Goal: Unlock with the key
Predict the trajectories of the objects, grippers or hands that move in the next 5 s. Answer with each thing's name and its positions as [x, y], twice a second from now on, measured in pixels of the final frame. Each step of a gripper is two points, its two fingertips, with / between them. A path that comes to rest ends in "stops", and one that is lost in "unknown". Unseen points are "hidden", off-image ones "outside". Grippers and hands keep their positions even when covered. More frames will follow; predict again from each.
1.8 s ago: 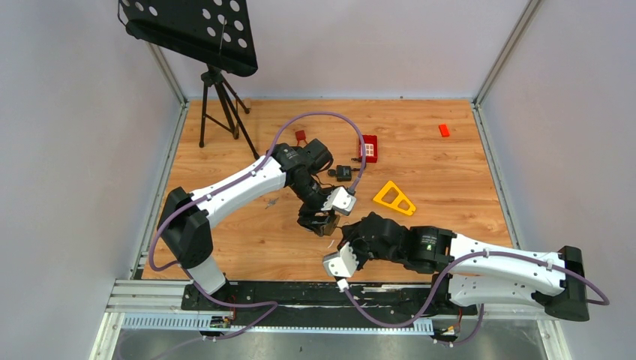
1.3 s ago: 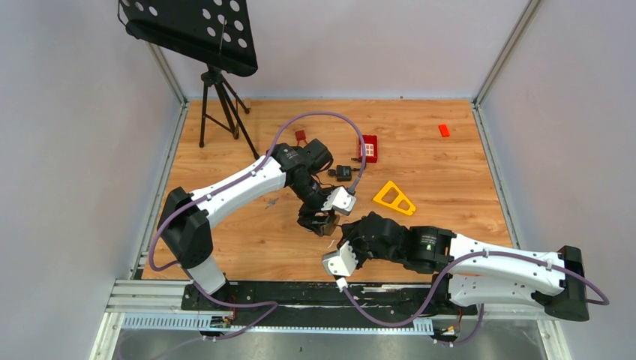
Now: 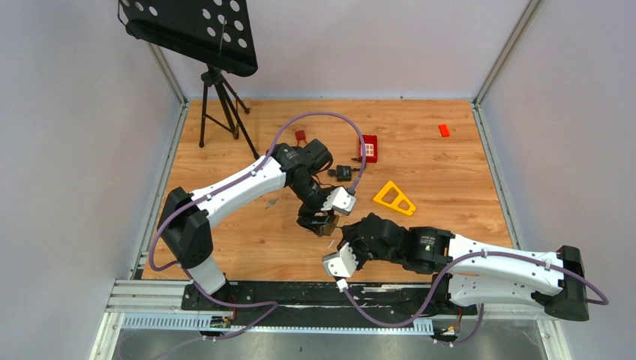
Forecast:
robot's right gripper: [343, 231]/[342, 230] [342, 230]/[342, 229] [342, 230]/[341, 229] [342, 231]/[341, 230] [340, 231]/[340, 230] [338, 229]/[337, 228] [336, 229]/[335, 228] [333, 228]/[332, 227] [346, 229]/[343, 217] [346, 229]/[345, 222] [342, 228]/[341, 225]

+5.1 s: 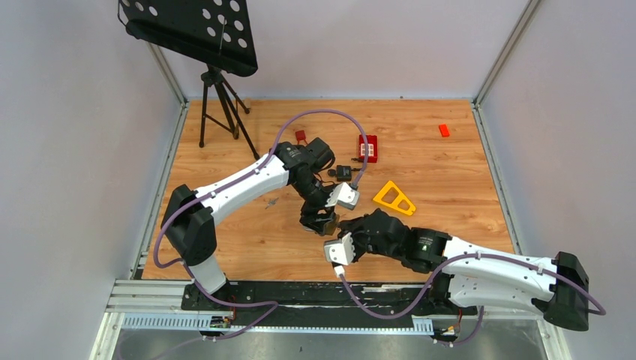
brass padlock: [323, 226] [321, 224] [321, 214] [322, 204] [321, 196] [321, 190] [324, 193] [326, 194] [327, 195] [335, 185] [337, 180]
brass padlock key: [339, 227] hidden hidden [337, 196] hidden hidden hidden hidden hidden hidden hidden
robot's left gripper: [332, 218]/[325, 235] [330, 216]/[323, 233] [330, 212]/[326, 230] [328, 198]/[328, 217] [322, 183]/[325, 202] [323, 177]/[327, 196] [326, 180]/[331, 199] [326, 180]/[332, 200] [326, 178]/[331, 193] [320, 173]/[327, 193] [318, 170]/[327, 196]
robot's right gripper: [341, 227]/[340, 224] [340, 222]/[340, 222] [341, 220]/[341, 219] [347, 225]/[348, 203] [360, 201]/[369, 179] [347, 185]/[358, 169] [336, 184]/[343, 172] [325, 191]/[331, 182] [325, 191]/[326, 191] [338, 182]/[339, 181] [344, 179]/[344, 177]

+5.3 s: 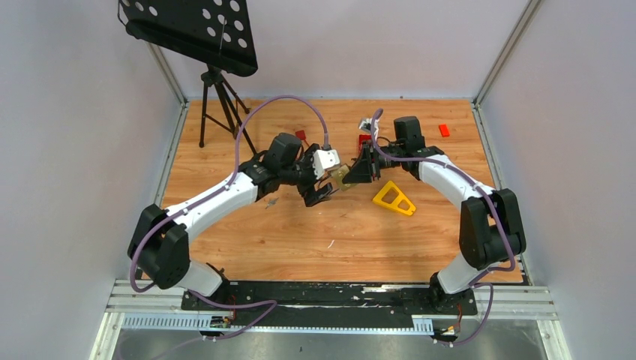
brass padlock: [336, 179] [336, 179] [339, 176] [358, 167] [390, 155] [396, 156] [396, 168] [398, 165] [400, 165] [404, 169] [406, 170]
robot's left gripper: [322, 172]/[330, 197] [320, 168]/[330, 191] [307, 155]/[320, 176] [305, 153]/[317, 176] [304, 158]/[314, 182] [303, 159]/[314, 183] [303, 159]/[315, 183] [303, 160]/[315, 184] [300, 160]/[313, 186] [288, 156]/[303, 180] [281, 162]/[298, 183]
robot's right gripper: [343, 179]/[343, 177] [341, 178]/[342, 177] [341, 181]/[341, 180] [348, 177]/[349, 177] [392, 156]/[394, 157] [400, 155]/[401, 156] [400, 170]/[402, 171] [402, 169]/[404, 170] [404, 169]/[407, 171] [405, 170]/[415, 174] [415, 161]/[434, 158]

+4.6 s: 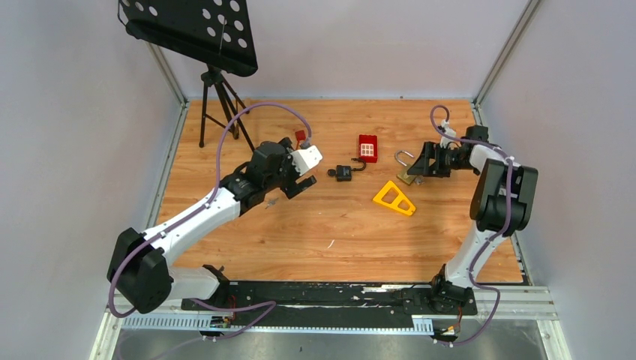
red cable lock: [303, 146] hidden [303, 146] [303, 146] [303, 146] [290, 165] [279, 187] hidden hidden hidden [299, 209]
robot's left gripper: [286, 156]/[302, 179] [286, 158]/[302, 178] [304, 146]/[318, 158] [305, 147]/[317, 153] [310, 148]/[315, 151] [299, 174]/[299, 174] [278, 203]/[278, 203] [288, 218]/[288, 218] [287, 215]/[287, 226] [270, 198]/[277, 212] [270, 206]/[275, 213]
robot's right gripper: [409, 171]/[423, 173] [416, 160]/[435, 157] [410, 168]/[430, 162] [409, 170]/[428, 164] [408, 170]/[426, 164] [407, 171]/[425, 165] [406, 172]/[423, 167] [406, 172]/[423, 167] [405, 173]/[422, 167] [405, 175]/[420, 170] [404, 176]/[419, 172]

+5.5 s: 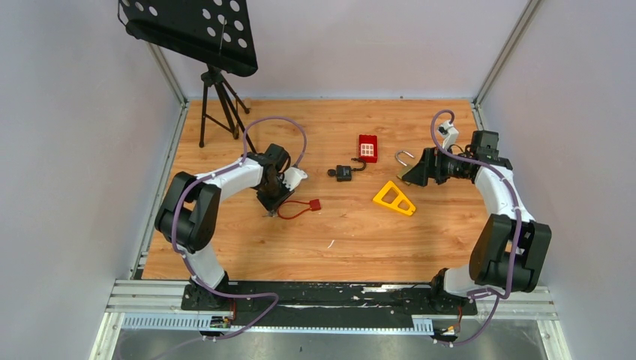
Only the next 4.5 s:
small silver keys: [271, 214] hidden [320, 177] [329, 179] [335, 181] [335, 182] [334, 183] [334, 184] hidden [334, 178]
robot's left gripper: [272, 212]/[274, 213] [274, 211]/[274, 211] [305, 188]/[305, 188] [338, 178]/[338, 178] [338, 183]/[338, 183] [336, 182]/[336, 182] [331, 175]/[333, 185] [334, 181]/[337, 194] [339, 178]/[340, 183] [338, 181]/[338, 181]
robot's right gripper: [403, 177]/[418, 173] [402, 177]/[415, 173] [357, 188]/[360, 169] [333, 200]/[331, 180] [335, 194]/[334, 185] [336, 189]/[336, 188] [336, 189]/[336, 188] [337, 176]/[337, 175] stops

